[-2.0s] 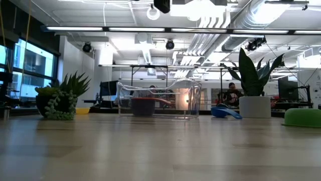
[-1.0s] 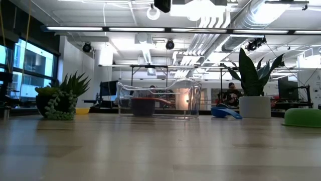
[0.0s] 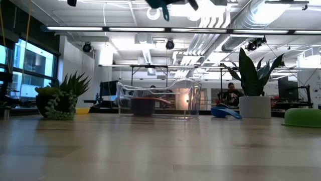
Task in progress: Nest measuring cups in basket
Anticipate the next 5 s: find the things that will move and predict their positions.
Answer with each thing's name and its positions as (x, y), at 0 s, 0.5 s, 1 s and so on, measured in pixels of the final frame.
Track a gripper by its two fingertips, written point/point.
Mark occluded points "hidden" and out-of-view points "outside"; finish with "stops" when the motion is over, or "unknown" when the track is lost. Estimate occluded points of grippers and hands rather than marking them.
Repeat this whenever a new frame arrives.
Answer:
teal measuring cup: (158, 3) (153, 34) (147, 65) (149, 87) (148, 94) (144, 92) (143, 103) stops
robot's right gripper: (159, 6)/(159, 6) (146, 56)/(146, 56) (146, 71)/(146, 71) (153, 88)/(153, 88) (152, 95)/(152, 95) (147, 94)/(147, 94) (145, 91)/(151, 92) (149, 80)/(149, 80) (148, 87)/(148, 87) (149, 96)/(149, 96) (154, 101)/(154, 101)

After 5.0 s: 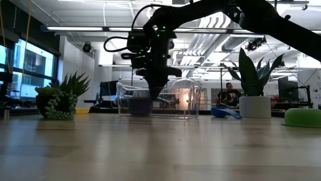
robot's right gripper: (154, 101)/(154, 101) (159, 77)/(159, 77) (194, 61)/(194, 61) (271, 30)/(271, 30) outside (319, 24)/(319, 24) (313, 21)/(313, 21) (310, 17)/(310, 17) outside (156, 27)/(161, 34) (131, 72)/(139, 76)

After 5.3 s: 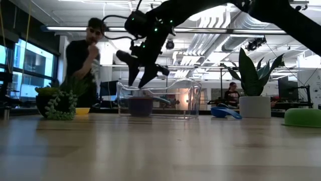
robot's right gripper: (129, 86)/(138, 88) (132, 92)/(141, 93) (130, 96)/(139, 98) (132, 96)/(138, 98) (130, 97)/(135, 98) (130, 101)/(135, 102) (130, 101)/(135, 102) (132, 97)/(137, 97) stops

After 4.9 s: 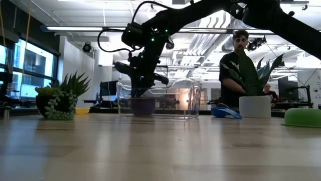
teal measuring cup: (145, 104) (145, 103) (145, 103) (144, 95) (142, 78) (137, 49) (131, 21) (155, 45) (186, 81) (199, 108) (191, 112)
robot's right gripper: (133, 98)/(136, 99) (135, 98)/(135, 98) (134, 97)/(134, 97) (137, 87)/(137, 87) (136, 74)/(136, 74) (136, 58)/(136, 58) (131, 8)/(131, 8) outside (180, 55)/(180, 55) (166, 74)/(166, 74) (288, 35)/(289, 36)

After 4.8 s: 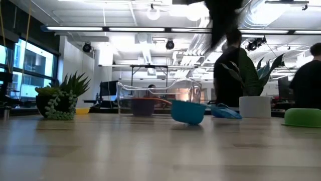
red measuring cup: hidden hidden hidden hidden hidden (257, 12) (175, 21) (162, 29) (154, 34) (154, 33) (151, 33)
robot's left gripper: outside outside outside outside outside outside outside outside (132, 16)/(137, 2) (138, 20)/(143, 10) (142, 17)/(142, 16)
robot's right gripper: (210, 52)/(210, 52) outside outside outside outside (233, 10)/(232, 10) (165, 31)/(165, 31) (153, 33)/(153, 33) stops

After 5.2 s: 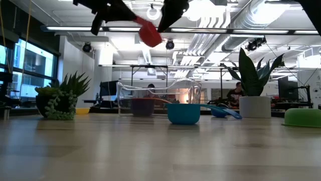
red measuring cup: (149, 33) (133, 12) (127, 11) (125, 11) (123, 7) (149, 24) (151, 57) (149, 84) (148, 94) (146, 100) (146, 103)
robot's left gripper: (137, 20)/(137, 19) (124, 1)/(124, 1) (116, 1)/(116, 1) (116, 0)/(116, 0) (116, 0)/outside outside stops
robot's right gripper: (159, 33)/(158, 33) (147, 23)/(152, 34) (125, 6)/(126, 22) (126, 10)/(128, 23) (126, 16)/(127, 17) (157, 31)/(157, 31) (155, 60)/(155, 60) (152, 87)/(152, 87) (152, 90)/(152, 90) (151, 90)/(154, 89) (166, 91)/(166, 91)

